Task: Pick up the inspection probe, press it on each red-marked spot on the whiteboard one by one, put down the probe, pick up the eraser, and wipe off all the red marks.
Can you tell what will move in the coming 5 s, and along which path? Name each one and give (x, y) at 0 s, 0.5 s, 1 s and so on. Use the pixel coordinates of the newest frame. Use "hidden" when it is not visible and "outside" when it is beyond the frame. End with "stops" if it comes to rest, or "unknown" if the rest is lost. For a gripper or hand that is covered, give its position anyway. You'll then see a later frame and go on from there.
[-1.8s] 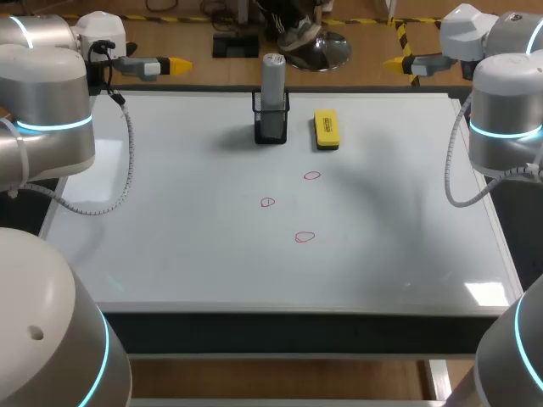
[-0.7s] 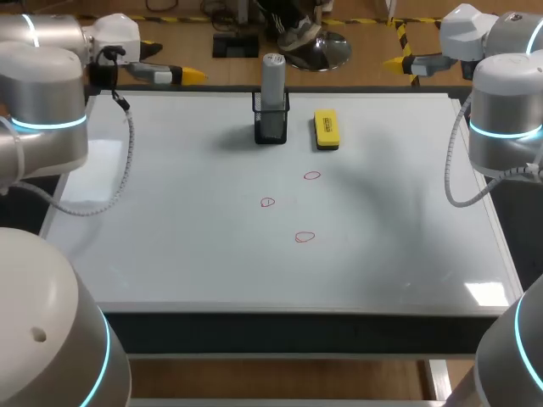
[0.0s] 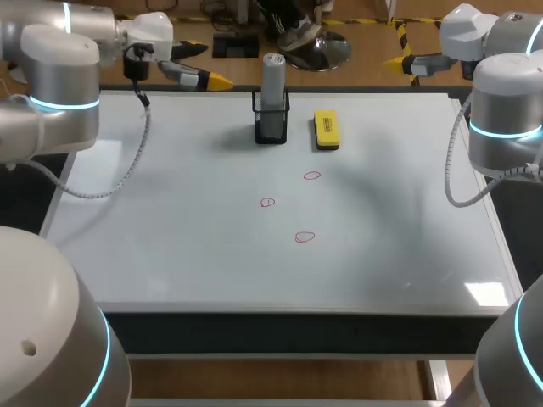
grey cylindrical probe: (272, 97) (272, 97) (272, 97) (272, 97) (272, 95) (271, 87) (269, 76) (261, 62) (243, 53) (217, 58) (194, 71)
robot's left gripper: (218, 63) (241, 63) (260, 71) (275, 76) (278, 77) (275, 73) (272, 57) (268, 42) (247, 33) (219, 39) (194, 53)

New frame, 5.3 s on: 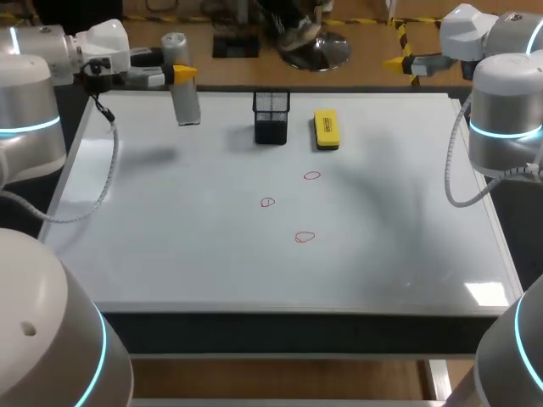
robot's right gripper: (411, 45) (411, 45) (411, 45) (390, 69) (380, 84) (379, 83) (377, 81) (366, 96) (348, 111) (340, 122) (339, 126)

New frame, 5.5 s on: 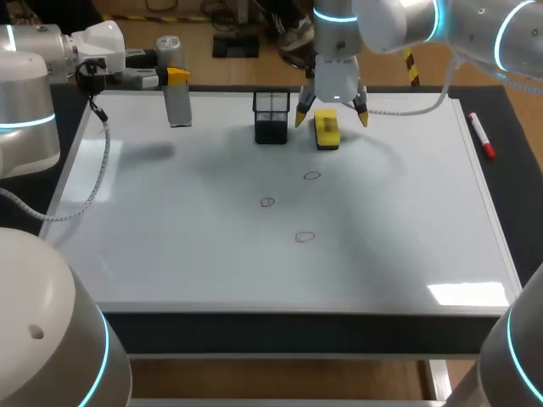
grey cylindrical probe: (174, 81) (174, 81) (174, 81) (174, 81) (174, 81) (174, 81) (182, 87) (198, 106) (218, 133) (238, 160) (254, 163)
yellow whiteboard eraser: (327, 129) (333, 127) (356, 119) (392, 119) (413, 131) (417, 137) stops
robot's left gripper: (177, 64) (177, 64) (177, 64) (177, 64) (177, 64) (177, 64) (178, 64) (203, 88) (221, 124) (244, 144) (263, 149)
robot's right gripper: (333, 126) (331, 127) (357, 114) (397, 115) (420, 132) (423, 136) stops

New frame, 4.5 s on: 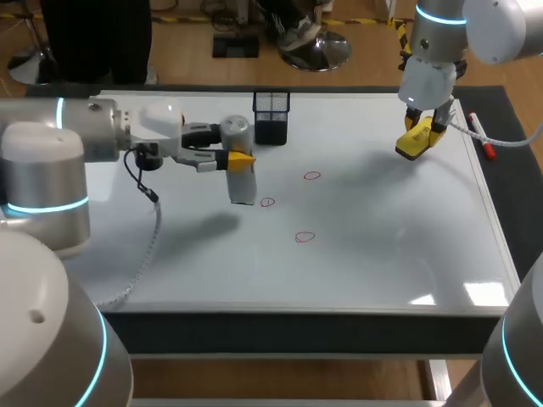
grey cylindrical probe: (238, 160) (254, 163) (264, 163) (267, 163) (267, 165) (267, 165) (261, 163) (235, 164) (195, 177) (155, 190) (120, 202)
robot's left gripper: (244, 144) (263, 149) (269, 148) (273, 146) (273, 149) (273, 149) (269, 146) (239, 146) (197, 154) (155, 171) (119, 184)

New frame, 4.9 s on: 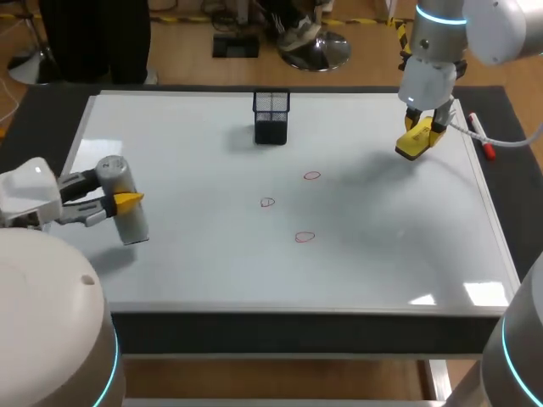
grey cylindrical probe: (123, 200) (113, 206) stops
yellow whiteboard eraser: (418, 138) (411, 141) (394, 149) (357, 164) (306, 184) (269, 198) (255, 198) (254, 197) (262, 196) (275, 192) (291, 186)
robot's left gripper: (125, 182) (113, 187) stops
robot's right gripper: (423, 136) (423, 136) (411, 143) (362, 161) (307, 180) (270, 194) (254, 193) (255, 194) (263, 195) (277, 194) (290, 185)

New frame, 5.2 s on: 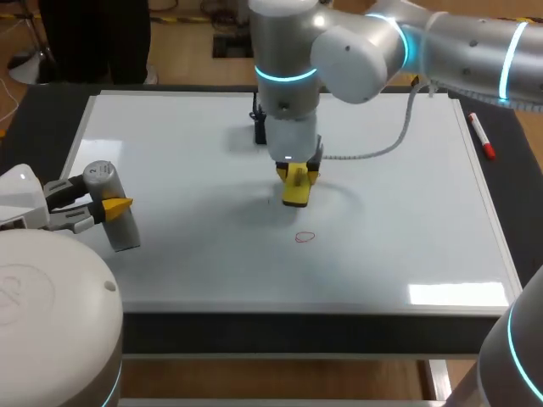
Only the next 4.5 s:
grey cylindrical probe: (112, 206) (112, 206) (112, 206) (112, 206) (113, 206) (125, 199) (171, 169) (215, 157) (260, 148) (305, 139)
yellow whiteboard eraser: (297, 183) (347, 176) (397, 174) (436, 188) (446, 195) stops
robot's left gripper: (113, 187) (113, 187) (113, 187) (113, 187) (113, 187) (121, 183) (170, 154) (226, 132) (278, 128) (310, 125)
robot's right gripper: (301, 179) (348, 168) (404, 171) (444, 188) (450, 194) stops

